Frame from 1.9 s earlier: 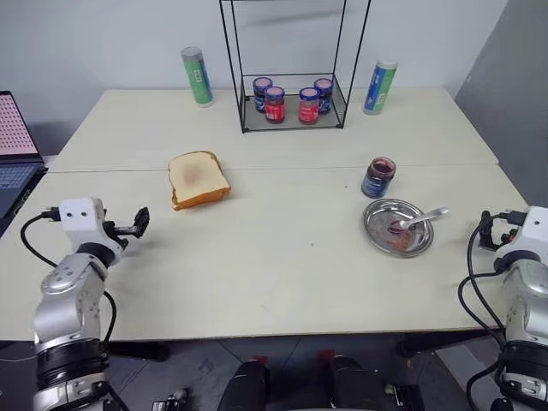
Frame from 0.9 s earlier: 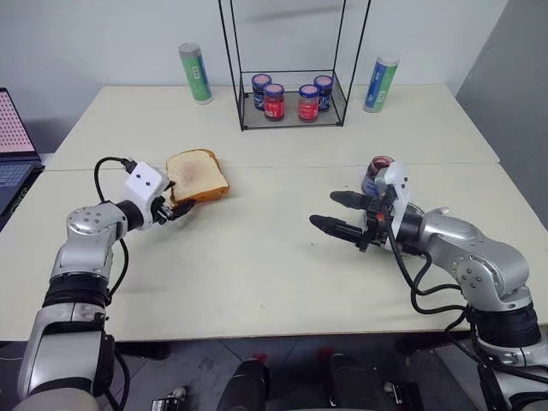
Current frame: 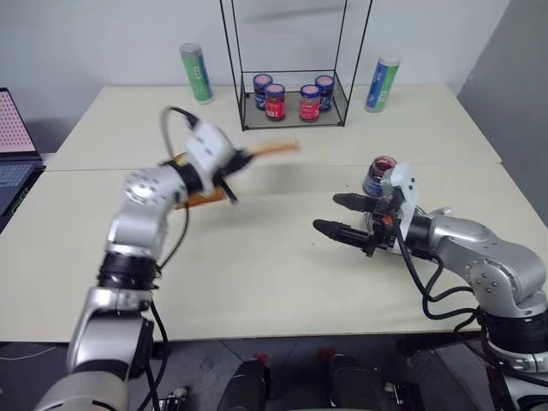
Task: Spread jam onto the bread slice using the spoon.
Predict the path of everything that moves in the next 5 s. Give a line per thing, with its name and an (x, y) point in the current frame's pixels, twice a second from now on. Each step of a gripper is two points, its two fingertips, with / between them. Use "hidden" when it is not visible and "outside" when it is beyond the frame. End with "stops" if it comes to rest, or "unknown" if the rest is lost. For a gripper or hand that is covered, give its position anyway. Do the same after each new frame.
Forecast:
white bread slice: (271, 147) (285, 226) (276, 229) stops
metal spoon: (416, 220) (416, 220) hidden (416, 220) (416, 220) (415, 220) (414, 218) (415, 206) (413, 150) (399, 147) (392, 152)
left gripper: (252, 153)/(253, 158) (266, 229)/(266, 236) (254, 227)/(255, 243) (247, 210)/(257, 242) (302, 197)/(317, 233) (318, 195)/(334, 231) (318, 193)/(335, 229) (314, 187)/(330, 223) (310, 165)/(333, 195) (304, 161)/(330, 188) (301, 162)/(327, 188)
right gripper: (313, 223)/(332, 198) (328, 232)/(350, 210) (343, 233)/(365, 213) (402, 225)/(431, 217) (427, 210)/(433, 203) (425, 210)/(424, 198) (424, 208)/(423, 196) (426, 190)/(425, 184) (423, 130)/(423, 123) (402, 128)/(403, 121) (394, 134)/(395, 128)

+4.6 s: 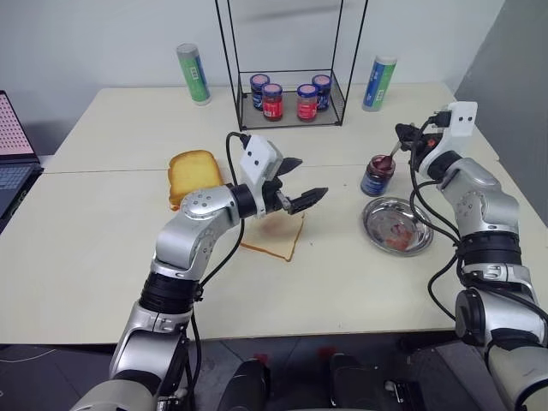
metal spoon: (396, 149) (393, 151) (394, 149) (399, 148) (404, 151) (398, 157) (399, 157) (405, 155) (405, 140) (335, 130) (274, 198)
left gripper: (303, 161)/(329, 188) (301, 162)/(327, 188) (301, 162)/(327, 188) (301, 162)/(327, 189) (301, 162)/(326, 189) (301, 162)/(325, 189) (301, 162)/(325, 189) (301, 162)/(325, 189) (299, 162)/(323, 191) (250, 193)/(276, 220) (210, 247)/(243, 267)
right gripper: (397, 131)/(398, 124) (395, 134)/(395, 127) (398, 131)/(399, 125) (406, 130)/(407, 123) (414, 133)/(417, 127) (405, 140)/(408, 134) (408, 141)/(410, 135) (423, 141)/(427, 135) (426, 127)/(431, 121) (355, 106)/(355, 98) (272, 175)/(272, 169)

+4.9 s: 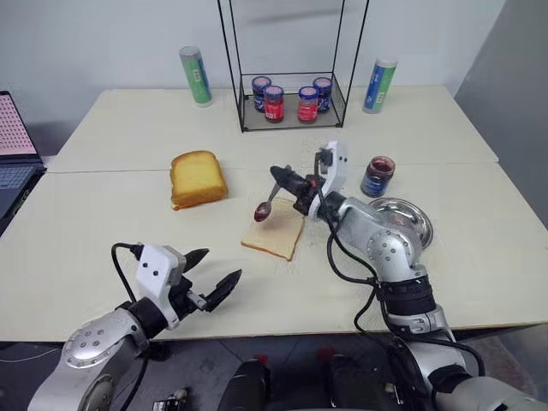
metal spoon: (272, 196) (280, 208) (300, 191) (304, 199) (307, 208) (285, 197) (293, 201) (291, 190) (292, 205) (305, 214) (347, 196)
left gripper: (209, 249)/(241, 270) (213, 236)/(247, 257) (222, 230)/(254, 253) (222, 229)/(255, 251) (223, 227)/(255, 250) (224, 225)/(256, 249) (225, 225)/(257, 249) (227, 222)/(259, 247) (231, 229)/(261, 254) (235, 228)/(263, 254) (267, 212)/(289, 245)
right gripper: (271, 172)/(271, 166) (276, 187)/(275, 182) (297, 171)/(297, 166) (304, 181)/(304, 175) (311, 190)/(311, 184) (291, 175)/(292, 170) (297, 182)/(298, 177) (296, 170)/(297, 165) (295, 188)/(296, 182) (309, 197)/(310, 191) (357, 177)/(358, 170)

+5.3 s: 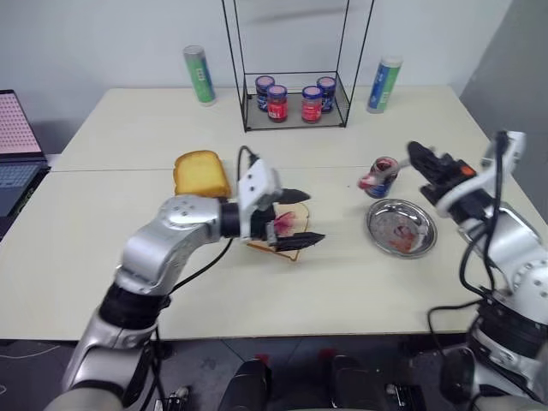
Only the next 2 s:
metal spoon: (392, 170) (409, 211) (406, 216) (411, 220) (411, 219)
left gripper: (311, 196)/(325, 235) (349, 211)/(360, 247) (333, 207)/(346, 244) (318, 208)/(332, 244) (309, 210)/(325, 244)
right gripper: (408, 150)/(410, 142) (421, 195)/(423, 188) (411, 203)/(413, 197) (404, 212)/(421, 207) (402, 213)/(440, 210)

